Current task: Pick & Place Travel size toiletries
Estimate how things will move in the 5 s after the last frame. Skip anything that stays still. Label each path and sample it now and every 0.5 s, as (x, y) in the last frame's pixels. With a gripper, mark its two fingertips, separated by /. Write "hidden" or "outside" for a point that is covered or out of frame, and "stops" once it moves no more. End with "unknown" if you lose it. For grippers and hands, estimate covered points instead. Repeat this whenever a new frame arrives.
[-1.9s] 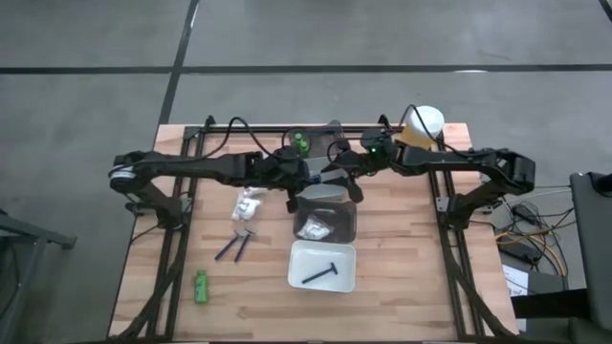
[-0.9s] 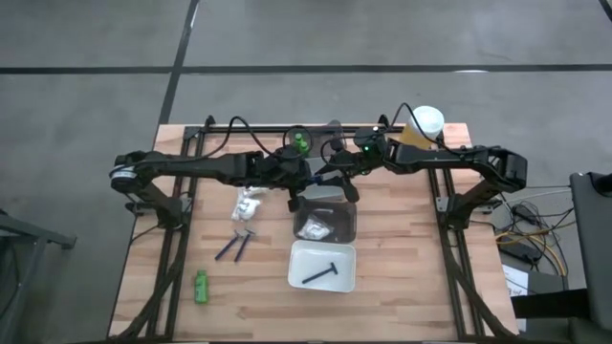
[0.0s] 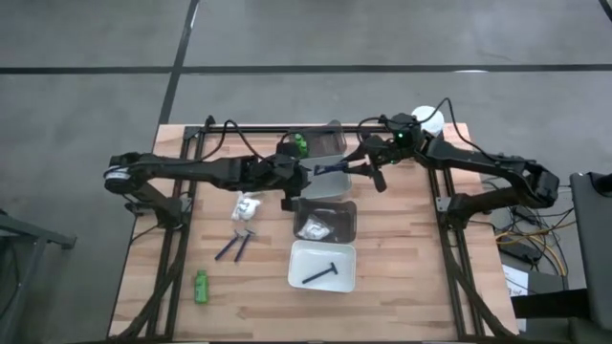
dark blue tube: (331, 168) (336, 166) (336, 166) (336, 166) (336, 165) (331, 167) (326, 170) (316, 174) (310, 180) hidden hidden
robot's left gripper: (310, 168)/(310, 179) (306, 163)/(309, 174) (317, 162)/(320, 172) (325, 162)/(328, 170) (326, 165)/(326, 166) (326, 167)/(326, 168) (317, 167)/(317, 167) (308, 173)/(308, 173) (301, 178)/(301, 178) (299, 180)/(299, 181) (298, 183)/(298, 184)
robot's right gripper: (343, 171)/(342, 164) (350, 169)/(347, 162) (348, 168)/(346, 161) (348, 167)/(346, 160) (348, 168)/(346, 159) (351, 176)/(347, 161) (353, 179)/(350, 162) (353, 180)/(350, 162) (354, 181)/(351, 163) (356, 181)/(353, 166) (357, 183)/(354, 171)

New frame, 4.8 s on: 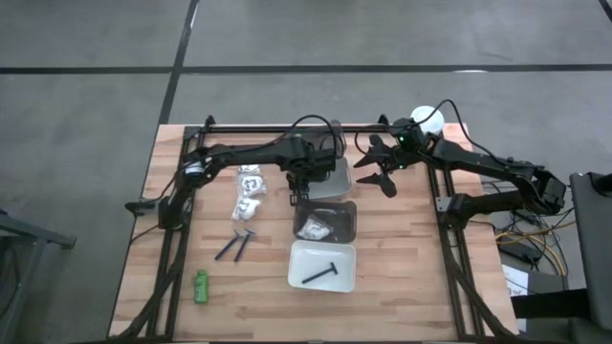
robot's left gripper: (297, 182)/(297, 183) (300, 181)/(300, 184) (300, 180)/(300, 185) (303, 177)/(303, 182) (303, 169)/(303, 174) (293, 164)/(295, 169) (272, 171)/(273, 176) (266, 172)/(267, 177) (267, 175)/(268, 181) (262, 178)/(264, 182) (241, 176)/(244, 180)
robot's right gripper: (356, 182)/(354, 169) (357, 183)/(355, 172) (357, 183)/(355, 172) (357, 184)/(355, 172) (360, 181)/(358, 171) (368, 176)/(367, 168) (368, 178)/(368, 174) (372, 183)/(372, 181) (378, 195)/(377, 192) stops

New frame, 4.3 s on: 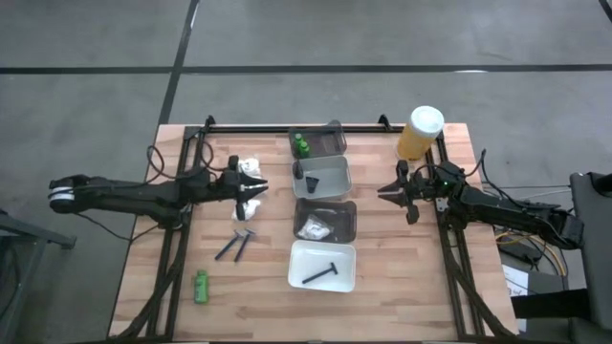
white plastic packet: (251, 185) (251, 185) (251, 185) (253, 185) (254, 185) (261, 180) (268, 178) (277, 180) (281, 191) (290, 207) (302, 213)
robot's left gripper: (267, 180)/(268, 186) (250, 174)/(252, 178) (243, 181)/(245, 184) (245, 187)/(248, 190) (248, 191)/(248, 191) (254, 182)/(254, 182) (259, 176)/(259, 176) (267, 178)/(267, 178) (271, 187)/(271, 187) (275, 199)/(275, 199) (303, 210)/(303, 210)

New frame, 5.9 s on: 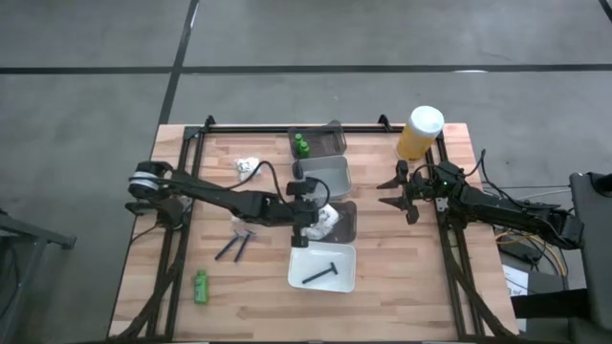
robot's left gripper: (317, 213)/(317, 213) (314, 214)/(314, 216) (324, 215)/(324, 224) (322, 215)/(322, 223) (296, 207)/(296, 216) (263, 198)/(263, 207) (253, 200)/(255, 207) (246, 206)/(248, 214) (246, 209)/(248, 216) (248, 211)/(248, 212) (256, 207)/(256, 207)

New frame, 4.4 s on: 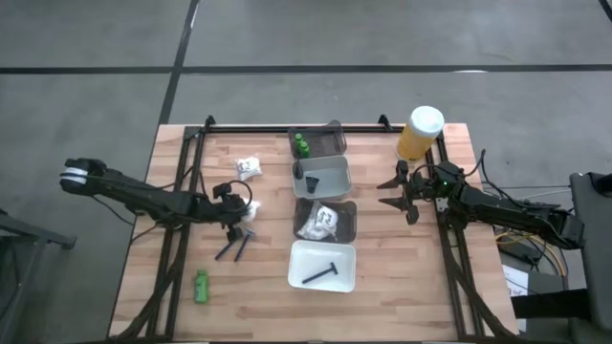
white plastic packet: (247, 210) (254, 205) (261, 199) (270, 192) (282, 189) (307, 207) (317, 206) stops
robot's left gripper: (247, 211)/(248, 213) (253, 209)/(253, 210) (262, 198)/(262, 199) (271, 191)/(271, 191) (280, 190)/(280, 190) (304, 206)/(305, 207) (313, 205)/(313, 206) stops

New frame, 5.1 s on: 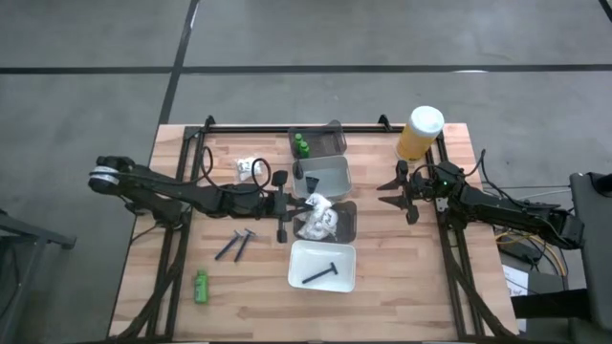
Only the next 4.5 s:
white plastic packet: (317, 206) (317, 206) (317, 206) (317, 206) (317, 206) (317, 206) (317, 203) (332, 208) (338, 215) (339, 221)
robot's left gripper: (313, 205)/(313, 206) (313, 205)/(313, 206) (313, 205)/(313, 207) (313, 206)/(313, 207) (313, 206)/(313, 207) (313, 205)/(313, 207) (313, 203)/(313, 204) (330, 206)/(330, 207) (339, 216)/(338, 217) (338, 210)/(337, 216)

